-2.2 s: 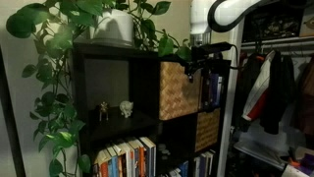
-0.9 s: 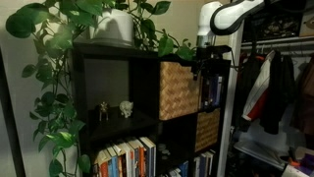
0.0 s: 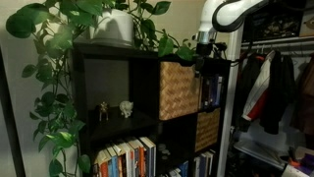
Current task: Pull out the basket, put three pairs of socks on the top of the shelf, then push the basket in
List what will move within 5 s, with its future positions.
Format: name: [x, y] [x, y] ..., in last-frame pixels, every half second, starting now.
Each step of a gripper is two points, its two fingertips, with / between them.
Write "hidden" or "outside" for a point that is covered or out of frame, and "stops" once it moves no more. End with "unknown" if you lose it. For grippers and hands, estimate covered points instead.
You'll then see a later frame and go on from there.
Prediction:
gripper: [200, 74]/[197, 78] [191, 63]/[190, 70] [186, 64]/[185, 72] [184, 67]/[184, 76] [184, 68]/[185, 77] [186, 75]/[190, 85] [189, 65]/[192, 75] [187, 63]/[189, 73] [183, 68]/[185, 77] [182, 69]/[185, 77] [189, 69]/[193, 75]

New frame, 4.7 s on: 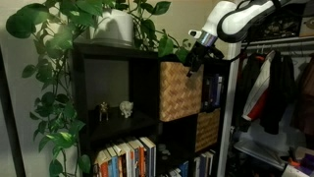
gripper: [184, 69]/[188, 76] [191, 70]/[196, 74] [196, 70]/[202, 73] [194, 63]/[195, 67] [198, 60]/[196, 64] [199, 62]/[195, 65] [195, 68]/[191, 70] [193, 70]/[190, 73] [191, 72]/[190, 73] [193, 71]/[192, 72] [197, 64]/[196, 65]

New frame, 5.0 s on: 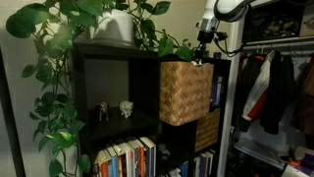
striped socks with orange band: [200, 69] [198, 61] [197, 53] [196, 51] [194, 50] [194, 51] [192, 51] stops
gripper: [197, 64]/[196, 65] [197, 53]/[196, 53] [193, 42]/[192, 42] [190, 36]/[189, 37] [193, 43]/[192, 44] [195, 45]/[191, 47] [195, 40]/[188, 44] [194, 37]/[186, 41] [197, 41]/[189, 47] [203, 44]/[195, 49] [207, 40]/[198, 44]

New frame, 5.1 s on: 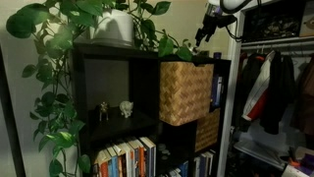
gripper: [206, 41]/[198, 45] [207, 48]/[199, 50] [207, 56]/[199, 57] [205, 65]/[197, 66] [204, 70]/[197, 71] [202, 73]/[198, 74] [200, 73]/[199, 74] [200, 67]/[200, 67] [201, 65]/[199, 65] [201, 70]/[197, 71] [202, 73]/[196, 74]

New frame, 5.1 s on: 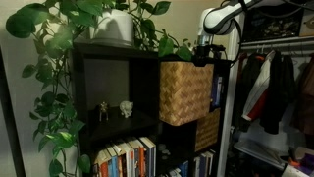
white rolled socks: hidden hidden hidden hidden hidden [199, 62] [200, 53] [198, 47] [194, 48] [191, 51] [190, 51]
gripper: [202, 73]/[196, 75] [202, 76]/[196, 77] [201, 78]/[198, 79] [201, 77]/[200, 77] [201, 70]/[200, 70] [201, 60]/[200, 60] [202, 50]/[202, 50] [201, 42]/[201, 42] [197, 46]/[196, 46] [194, 51]/[193, 52] [195, 50]/[191, 52]

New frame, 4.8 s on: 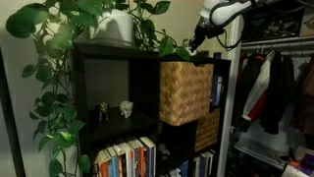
gripper: [194, 51]/[192, 52] [197, 49]/[191, 52] [201, 48]/[193, 52] [203, 51]/[194, 54] [205, 51]/[198, 53] [208, 54]/[206, 54] [207, 61]/[207, 61] [204, 73]/[203, 73] [198, 75]/[197, 75] [192, 74]/[191, 74] [188, 75]/[187, 75]

